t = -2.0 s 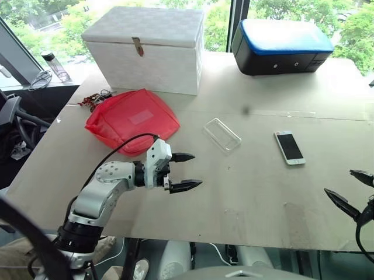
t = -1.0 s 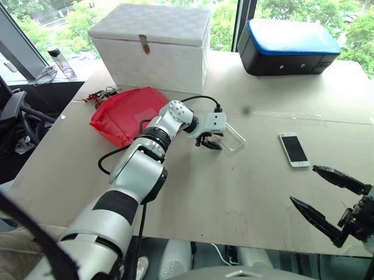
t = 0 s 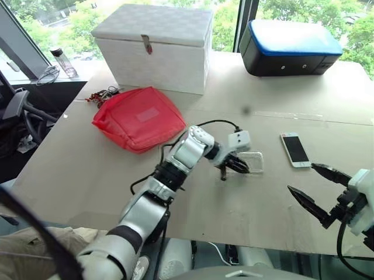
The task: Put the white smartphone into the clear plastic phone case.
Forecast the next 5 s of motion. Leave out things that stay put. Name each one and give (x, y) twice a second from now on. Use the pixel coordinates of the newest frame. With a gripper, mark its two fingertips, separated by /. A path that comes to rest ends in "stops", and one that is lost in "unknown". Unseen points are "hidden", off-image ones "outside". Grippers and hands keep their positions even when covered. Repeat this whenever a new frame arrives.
white smartphone: (293, 149) (293, 149) (293, 150) (294, 152) (281, 156) (243, 160) (246, 160) (250, 162) (247, 160) (245, 155) (248, 160)
left gripper: (248, 169)/(250, 172) (238, 137)/(244, 157) (211, 141)/(221, 168) (208, 140)/(222, 168) (199, 140)/(214, 166) (183, 153)/(199, 176) (185, 153)/(200, 176) (188, 149)/(205, 171) (189, 150)/(205, 172) (188, 152)/(204, 174) (190, 153)/(206, 174)
right gripper: (311, 165)/(288, 185) (314, 142)/(288, 153) (295, 142)/(276, 148) (300, 147)/(284, 151) (284, 149)/(272, 158) (240, 149)/(237, 170) (240, 149)/(239, 170) (242, 152)/(247, 173) (239, 151)/(243, 170) (236, 142)/(242, 168) (248, 153)/(250, 176)

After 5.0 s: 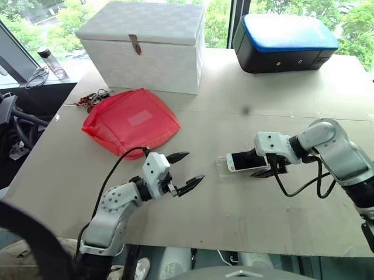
left gripper: (190, 153)/(206, 174) (190, 151)/(205, 174) (190, 151)/(206, 174) (191, 152)/(206, 175) (191, 153)/(206, 176) (191, 155)/(206, 177) (185, 158)/(198, 184) (185, 158)/(196, 185) (186, 157)/(198, 184) (187, 155)/(200, 182) (188, 154)/(201, 180)
right gripper: (248, 153)/(250, 176) (234, 152)/(236, 162) (227, 147)/(228, 153) (226, 143)/(226, 146) (235, 146)/(235, 149) (234, 142)/(234, 144) (236, 156)/(237, 159) (236, 161)/(237, 164) (236, 156)/(236, 158) (235, 150)/(236, 153) (235, 153)/(235, 156)

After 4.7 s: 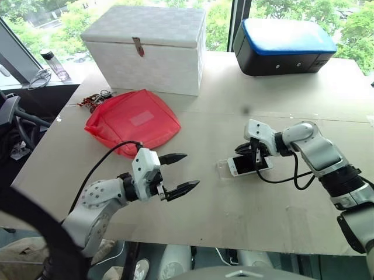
white smartphone: (250, 163) (249, 164) (248, 164) (248, 164) (250, 164) (252, 164) (249, 165) (243, 167) (239, 168) stops
left gripper: (188, 155)/(200, 181) (188, 153)/(201, 180) (189, 151)/(202, 178) (191, 150)/(205, 176) (197, 166)/(203, 177) (208, 173)/(208, 175) (217, 169)/(217, 172) (220, 166)/(220, 169) (215, 166)/(215, 169) stops
right gripper: (235, 150)/(236, 152) (235, 156)/(235, 159) (234, 162)/(235, 165) (234, 163)/(234, 167) (250, 151)/(250, 154) (272, 149)/(272, 151) (273, 158)/(273, 160) (265, 165)/(265, 167) (261, 170)/(261, 172) (260, 173)/(260, 176) (256, 176)/(256, 179)

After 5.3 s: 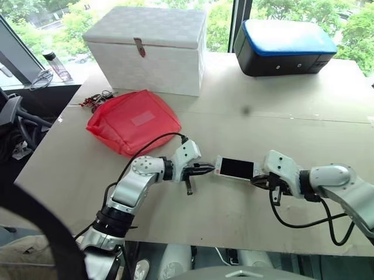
left gripper: (214, 166)/(215, 169) (212, 168)/(212, 170) (215, 169)/(216, 170) (210, 167)/(210, 170) (209, 161)/(209, 163) (214, 155)/(215, 157) (226, 159)/(227, 162) (226, 162)/(227, 164) (227, 164)/(227, 167) stops
right gripper: (251, 179)/(251, 182) (261, 177)/(261, 179) (263, 177)/(263, 180) (255, 173)/(255, 175) (261, 169)/(261, 171) (264, 163)/(264, 166) (245, 163)/(245, 166) (245, 164)/(245, 167) (245, 166)/(245, 169) (245, 168)/(245, 171) (249, 171)/(249, 174)

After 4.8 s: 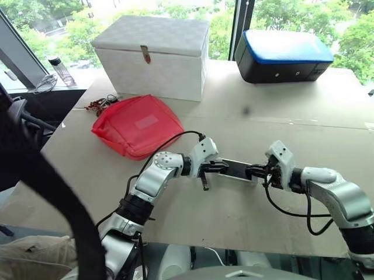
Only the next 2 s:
left gripper: (228, 164)/(228, 167) (231, 164)/(231, 167) (221, 147)/(226, 152) (211, 131)/(220, 137) (193, 119)/(212, 127)
right gripper: (245, 169)/(245, 171) (254, 174)/(254, 177) (257, 164)/(252, 170) (260, 155)/(250, 164) (273, 150)/(254, 166)

